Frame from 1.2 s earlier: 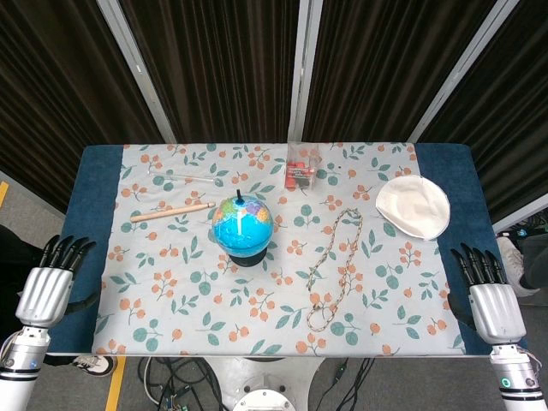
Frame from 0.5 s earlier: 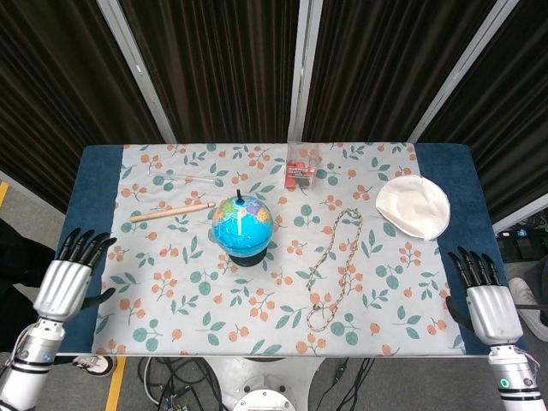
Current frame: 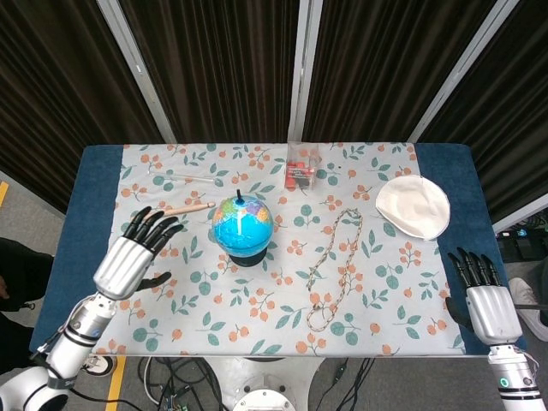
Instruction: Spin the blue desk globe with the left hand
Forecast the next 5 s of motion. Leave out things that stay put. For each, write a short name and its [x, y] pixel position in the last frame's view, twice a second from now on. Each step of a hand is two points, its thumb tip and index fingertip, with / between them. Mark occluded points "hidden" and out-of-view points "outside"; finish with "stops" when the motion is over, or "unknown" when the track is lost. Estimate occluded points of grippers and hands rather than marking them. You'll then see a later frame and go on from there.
left robot hand: [170, 273]/[183, 226] [212, 276]/[232, 231] [227, 278]/[249, 234] [213, 274]/[232, 230] [187, 266]/[200, 220] [198, 266]/[213, 221] [225, 273]/[246, 230] [207, 269]/[224, 225] [186, 264]/[199, 218] [212, 270]/[230, 226] [231, 276]/[255, 235]

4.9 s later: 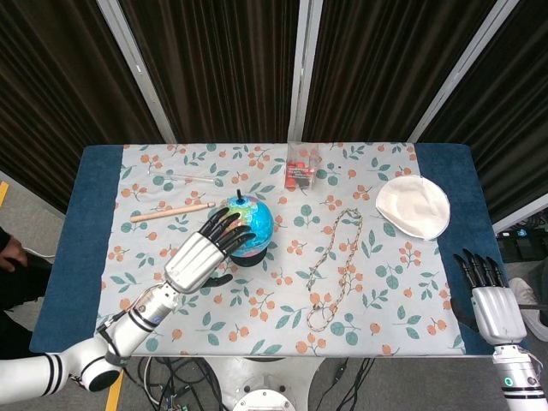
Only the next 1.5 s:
left robot hand: [232, 276]/[256, 235] [211, 272]/[230, 230] [157, 274]/[166, 227] [116, 283]/[119, 235]

